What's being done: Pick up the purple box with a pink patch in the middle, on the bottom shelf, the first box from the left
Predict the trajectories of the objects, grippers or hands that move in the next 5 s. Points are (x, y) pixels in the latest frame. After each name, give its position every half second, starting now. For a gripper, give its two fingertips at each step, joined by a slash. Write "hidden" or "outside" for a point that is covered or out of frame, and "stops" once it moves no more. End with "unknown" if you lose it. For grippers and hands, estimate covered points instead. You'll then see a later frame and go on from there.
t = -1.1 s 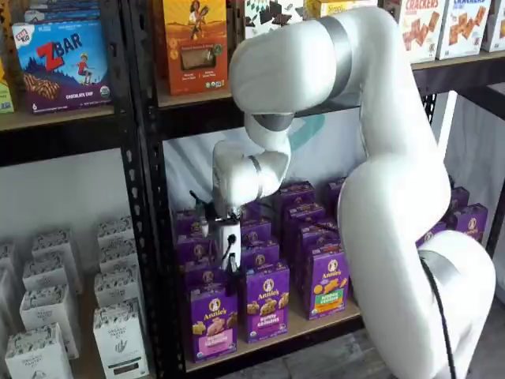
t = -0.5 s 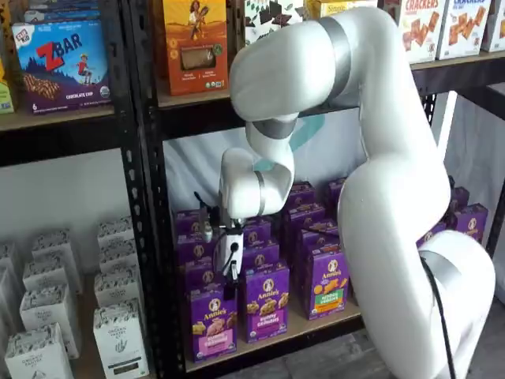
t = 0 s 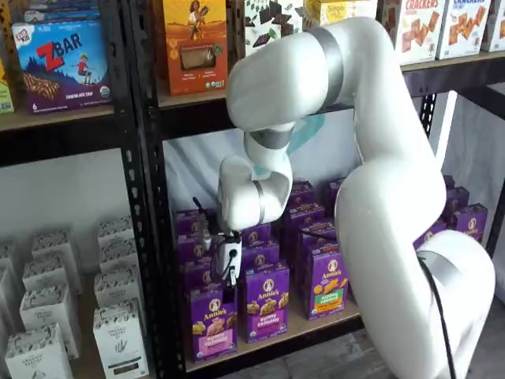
robot gripper: (229, 302)/(221, 283) (229, 306)/(220, 286) (228, 308)/(219, 289) (228, 312)/(219, 293) (227, 316)/(218, 296) (227, 320)/(218, 300) (226, 320)/(218, 303) (225, 319)/(219, 307) stops

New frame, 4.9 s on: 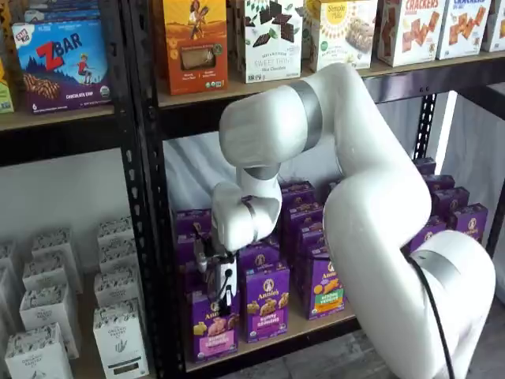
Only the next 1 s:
purple box with pink patch: (215, 324) (222, 332) (243, 334)
robot gripper: (225, 316)/(221, 308) (231, 320)/(227, 312) (253, 321)/(249, 313)

